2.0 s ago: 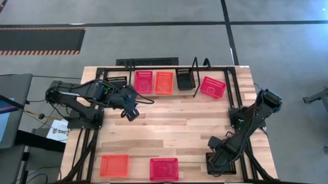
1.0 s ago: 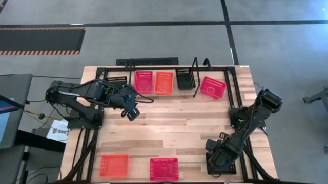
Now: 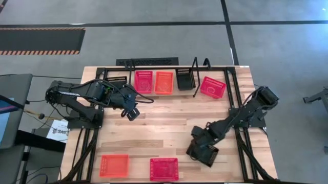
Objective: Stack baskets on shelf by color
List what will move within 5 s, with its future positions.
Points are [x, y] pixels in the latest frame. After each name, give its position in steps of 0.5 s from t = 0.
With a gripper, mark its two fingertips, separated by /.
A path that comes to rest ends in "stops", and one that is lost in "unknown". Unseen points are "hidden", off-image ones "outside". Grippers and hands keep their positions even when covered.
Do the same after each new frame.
black plastic basket: [202, 153] [176, 112] [177, 80] [181, 75] [184, 75] [185, 81] [184, 82] stops
robot's right gripper: [200, 142]/[200, 142] [176, 105]/[176, 105] [183, 67]/[183, 67] [187, 67]/[188, 67] [189, 65]/[189, 65] [190, 71]/[190, 71] [188, 73]/[188, 73] [187, 74]/[188, 74] [187, 75]/[187, 75] stops

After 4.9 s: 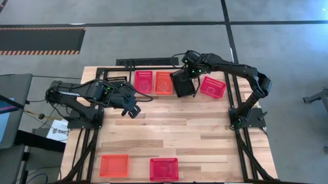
robot's right gripper: [187, 76]/[187, 76] [186, 74]/[188, 74] [181, 77]/[182, 76] [185, 103]/[185, 103] [185, 102]/[185, 102] [183, 101]/[183, 101] [183, 102]/[183, 102] [182, 95]/[182, 95] [186, 99]/[186, 99] [206, 92]/[206, 92] [216, 89]/[216, 89]

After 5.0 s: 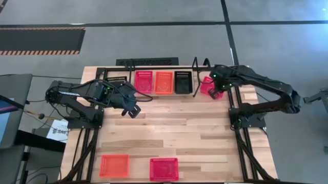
pink plastic basket: [213, 87] [213, 87] [212, 86] [212, 84] [212, 84] [214, 83] [219, 83] [217, 83] [194, 92] [180, 107] [168, 111]
robot's left gripper: [134, 97]/[137, 100] [134, 97]/[137, 100] [134, 97]/[137, 100] [134, 97]/[137, 100] [134, 96]/[137, 100] [134, 97]/[137, 100] [134, 97]/[137, 100] [134, 96]/[137, 99] [136, 92]/[139, 95] [136, 92]/[139, 95] [141, 89]/[142, 91]
robot's right gripper: [216, 89]/[216, 89] [211, 96]/[211, 95] [210, 99]/[212, 95] [209, 99]/[212, 95] [213, 94]/[216, 90] [215, 93]/[217, 89] [218, 93]/[219, 93] [219, 92]/[219, 92] [196, 105]/[196, 105] [184, 121]/[184, 121] [174, 122]/[174, 122]

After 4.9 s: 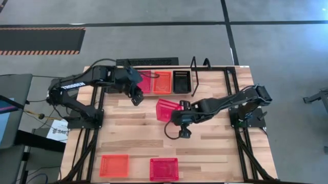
pink plastic basket: [169, 111] [165, 112] [161, 113] [159, 113] [157, 112] [154, 111] [151, 108] [151, 107] [154, 103] [155, 100] [153, 100]
robot's left gripper: [141, 90]/[143, 92] [145, 87]/[146, 90] [149, 91]/[151, 95] [150, 97]/[152, 101] [151, 98]/[152, 102] [149, 98]/[150, 102] [149, 99]/[150, 102] [152, 100]/[152, 100] [155, 97]/[155, 97] [155, 92]/[155, 92] [152, 92]/[152, 92]
robot's right gripper: [176, 122]/[176, 122] [174, 119]/[174, 119] [171, 122]/[171, 122] [167, 120]/[167, 120] [166, 120]/[166, 120] [164, 118]/[164, 118] [161, 115]/[161, 115] [163, 117]/[163, 116] [162, 117]/[162, 109] [162, 110]/[161, 104] [161, 110]/[160, 105]

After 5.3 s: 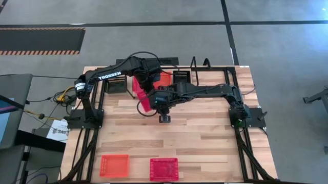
pink plastic basket: [151, 99] [151, 99] [152, 99] [150, 102] [150, 104] [151, 103] [149, 102] [148, 101] [149, 96] [149, 91] [145, 81]
robot's left gripper: [151, 91]/[151, 91] [151, 92]/[151, 92] [152, 92]/[152, 92] [151, 97]/[151, 97] [149, 98]/[149, 98] [151, 97]/[151, 97] [152, 96]/[152, 96] [146, 95]/[146, 95] [146, 89]/[146, 89] [144, 86]/[144, 86] [137, 81]/[137, 81]
robot's right gripper: [157, 110]/[157, 106] [156, 112]/[156, 107] [158, 112]/[158, 104] [159, 118]/[158, 109] [162, 117]/[160, 109] [154, 116]/[155, 109] [153, 112]/[156, 106] [170, 104]/[175, 99] [191, 84]/[195, 80] [205, 75]/[206, 73] [221, 69]/[221, 69]

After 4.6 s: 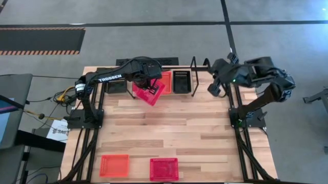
pink plastic basket: [149, 90] [144, 79] [147, 75] [145, 82] [143, 78] [142, 78] [141, 78] [141, 77] [141, 77] [141, 76] [143, 80]
robot's left gripper: [144, 85]/[144, 85] [135, 78]/[135, 78] [141, 75]/[141, 75] [139, 81]/[139, 81] [137, 76]/[137, 76] [135, 77]/[135, 77] [135, 78]/[135, 78] [137, 73]/[137, 73] [134, 74]/[134, 74] [134, 75]/[134, 75] [137, 79]/[137, 79]
robot's right gripper: [208, 71]/[208, 71] [223, 71]/[223, 71] [224, 74]/[224, 74] [224, 74]/[224, 74] [224, 74]/[224, 74] [224, 75]/[224, 75] [224, 75]/[224, 75] [223, 75]/[223, 75] [220, 73]/[220, 73] [190, 74]/[191, 72] [187, 78]/[188, 76]

